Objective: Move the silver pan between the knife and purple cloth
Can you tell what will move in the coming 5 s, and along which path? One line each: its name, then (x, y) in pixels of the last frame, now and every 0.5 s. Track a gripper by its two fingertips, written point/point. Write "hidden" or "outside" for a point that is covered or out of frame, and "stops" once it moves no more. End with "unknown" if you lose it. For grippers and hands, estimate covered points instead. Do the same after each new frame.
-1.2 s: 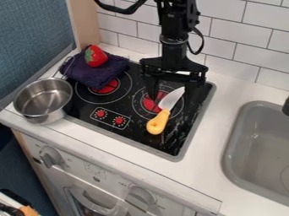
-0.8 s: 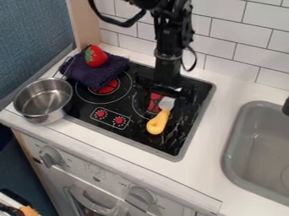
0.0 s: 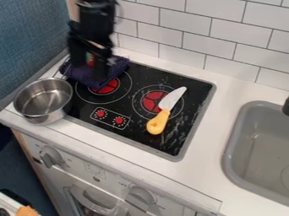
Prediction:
silver pan: (44, 99) (44, 99) (44, 99) (44, 99) (44, 99) (44, 99) (46, 100) (41, 97) (40, 91) (56, 84) (87, 79)
black robot gripper: (77, 68)/(100, 81) (49, 73)/(51, 86) (37, 77)/(36, 91) (37, 82)/(37, 95) (38, 87)/(39, 100) (38, 91)/(40, 103) (36, 92)/(37, 99) (31, 87)/(32, 91) (30, 79)/(32, 83) (43, 73)/(46, 77) (65, 78)/(70, 78)

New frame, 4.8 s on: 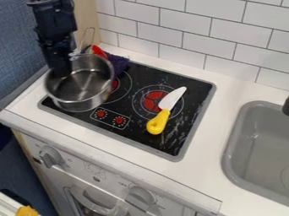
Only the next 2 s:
silver pan: (79, 81) (98, 76) (105, 80) (110, 81) (121, 72)
black robot gripper: (60, 75)/(65, 76) (73, 83)/(79, 80) (80, 94)/(87, 90) (98, 101)/(103, 93) (115, 94)/(120, 85)

